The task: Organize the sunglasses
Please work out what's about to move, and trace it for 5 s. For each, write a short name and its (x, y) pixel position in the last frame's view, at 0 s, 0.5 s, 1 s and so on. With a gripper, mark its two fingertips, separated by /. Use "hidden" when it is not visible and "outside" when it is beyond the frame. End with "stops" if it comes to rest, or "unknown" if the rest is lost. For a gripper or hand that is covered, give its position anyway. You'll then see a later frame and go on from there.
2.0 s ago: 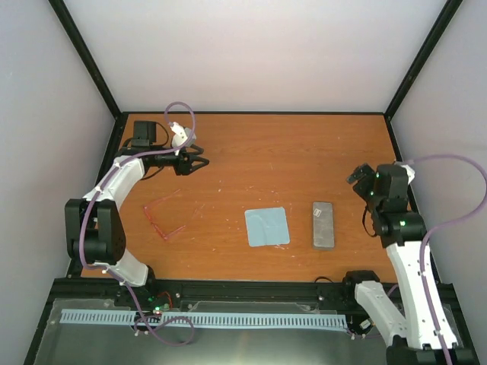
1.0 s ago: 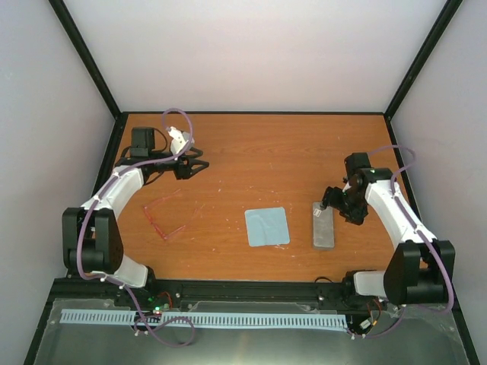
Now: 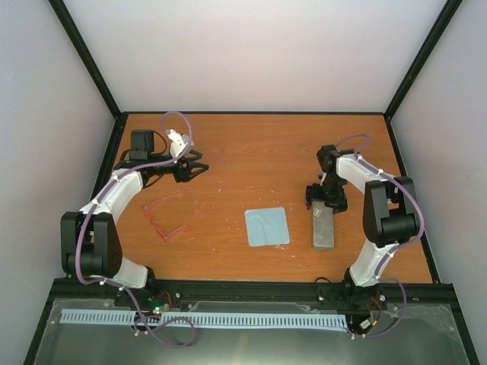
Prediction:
grey glasses case with green lining: (323, 225) (323, 225) (306, 205) (281, 176) (262, 154) (263, 151) (265, 148) (266, 148) (267, 147) stops
robot's left gripper: (202, 156)/(208, 167) (202, 157)/(208, 169) (226, 160)/(232, 179) (250, 159)/(256, 184) (248, 148)/(254, 171) (255, 151)/(259, 176) (259, 145)/(263, 166) (255, 140)/(261, 168) (257, 140)/(262, 164) (258, 140)/(263, 160) (254, 142)/(261, 162)
robot's right gripper: (308, 209)/(333, 213) (314, 213)/(332, 215) (301, 184)/(316, 192) (275, 148)/(283, 164) (272, 141)/(277, 159) (272, 136)/(278, 154) (273, 134)/(279, 151) (273, 135)/(279, 153) (274, 135)/(281, 153) (277, 134)/(283, 152) (277, 123)/(291, 145)

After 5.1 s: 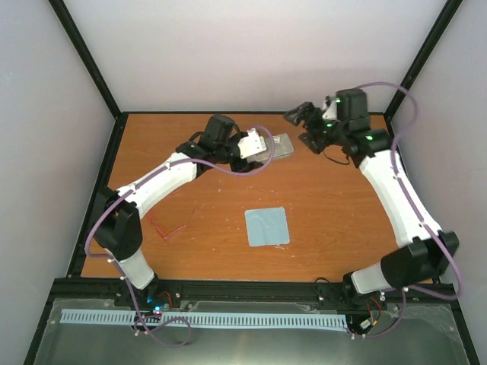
grey glasses case with green lining: (270, 148) (266, 127) (268, 123) (269, 124) (270, 125) (270, 125) (271, 134) (272, 149) (276, 155) stops
robot's left gripper: (256, 145)/(262, 164) (263, 134)/(262, 141) (266, 133)/(260, 137) (267, 135)/(261, 139) (269, 136)/(262, 139) (270, 136)/(263, 140) (268, 126)/(263, 141) (273, 134)/(268, 155) (272, 134)/(268, 156) (272, 132)/(269, 154) (271, 118)/(272, 142)
robot's right gripper: (285, 115)/(299, 135) (301, 151)/(314, 157) (290, 135)/(300, 134) (277, 130)/(286, 128) (278, 126)/(284, 123) (278, 124)/(282, 122) (278, 135)/(286, 132) (277, 145)/(285, 142) (281, 151)/(290, 148) (283, 151)/(291, 149) (288, 157)/(295, 157)

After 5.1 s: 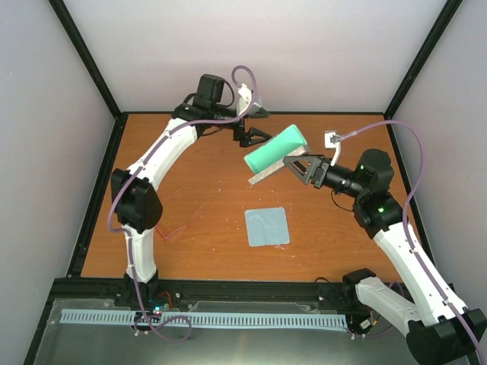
grey glasses case with green lining: (276, 154) (273, 156) (267, 150) (263, 146) (261, 145) (261, 144) (260, 144) (261, 144) (262, 148) (249, 162) (247, 172)
robot's left gripper: (270, 117)/(272, 140) (226, 91)/(229, 98) (234, 126)/(234, 135) (237, 135)/(234, 144) (238, 140)/(234, 149) (244, 148)/(241, 156) (245, 151)/(243, 154) (245, 148)/(245, 152) (242, 142)/(242, 146) (232, 158)/(232, 163) (235, 166)/(235, 170)
robot's right gripper: (286, 158)/(293, 157) (284, 162)/(290, 158) (276, 154)/(280, 151) (274, 152)/(277, 149) (273, 149)/(276, 146) (272, 148)/(275, 144) (271, 150)/(274, 145) (271, 153)/(278, 149) (278, 163)/(289, 163) (297, 171)/(315, 175) (301, 171)/(320, 176)

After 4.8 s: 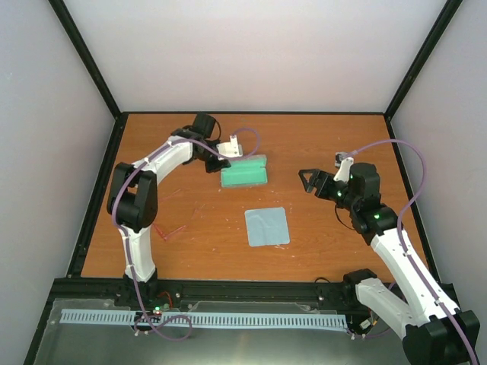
grey glasses case with green lining: (243, 171) (252, 174) stops
robot's left gripper: (229, 162)/(230, 166) (238, 164)/(238, 168) (240, 162)/(240, 166) (240, 154)/(241, 168) (237, 137)/(241, 155) (239, 154)/(240, 162) (238, 180)/(239, 187) (244, 190)/(244, 194) (247, 216)/(247, 217) (252, 218)/(252, 219) (255, 217)/(255, 217)
robot's right gripper: (301, 171)/(319, 176) (301, 171)/(319, 176) (299, 172)/(318, 178) (299, 173)/(318, 179) (304, 184)/(315, 188) (290, 223)/(296, 225) (284, 242)/(285, 243) (286, 243)/(286, 243) (287, 240)/(287, 240) (287, 240)/(287, 240) (292, 237)/(293, 237)

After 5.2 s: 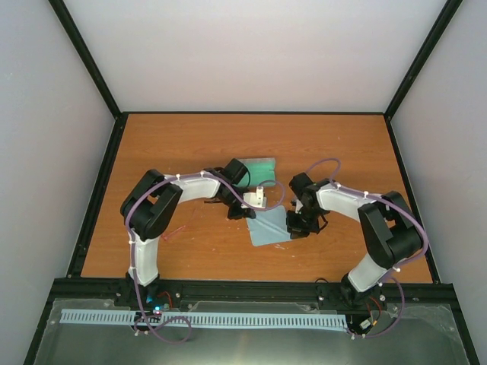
robot's left gripper: (254, 217)/(254, 218) (248, 224)/(248, 225) (250, 212)/(251, 216) (275, 184)/(275, 185) (271, 185)/(271, 186) (269, 185)/(269, 186) (268, 189)/(268, 190) (273, 189)/(272, 191) (273, 202)/(273, 205) (276, 202)/(276, 205) (278, 199)/(277, 203)
robot's right gripper: (292, 237)/(293, 237) (298, 227)/(299, 227) (298, 211)/(306, 211) (302, 226)/(311, 229) (300, 224)/(308, 227) (301, 222)/(306, 224) (300, 221)/(301, 221) stops

